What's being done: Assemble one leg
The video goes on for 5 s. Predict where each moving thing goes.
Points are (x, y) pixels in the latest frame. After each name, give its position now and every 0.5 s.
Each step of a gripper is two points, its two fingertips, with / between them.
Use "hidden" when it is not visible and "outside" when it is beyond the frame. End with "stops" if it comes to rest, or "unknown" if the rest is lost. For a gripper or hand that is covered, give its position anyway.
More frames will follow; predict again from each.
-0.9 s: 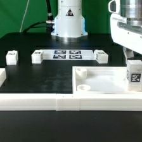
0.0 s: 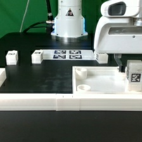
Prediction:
gripper: (125, 72)/outside (125, 74)/outside (131, 73)/outside (129, 73)/outside (126, 72)/(138, 75) (128, 71)/(134, 75) (129, 70)/(132, 75) (124, 69)/(138, 78) (122, 70)/outside (119, 71)/outside (120, 73)/outside

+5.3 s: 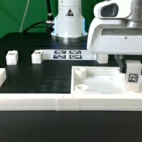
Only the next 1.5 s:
white table leg with marker tags: (133, 76) (128, 76) (124, 75) (121, 75)
white square tabletop: (105, 81) (102, 81) (99, 80) (97, 80)
gripper: (126, 73)/(140, 73) (121, 72)/(134, 74) (111, 70)/(123, 74) (105, 69)/(130, 76)

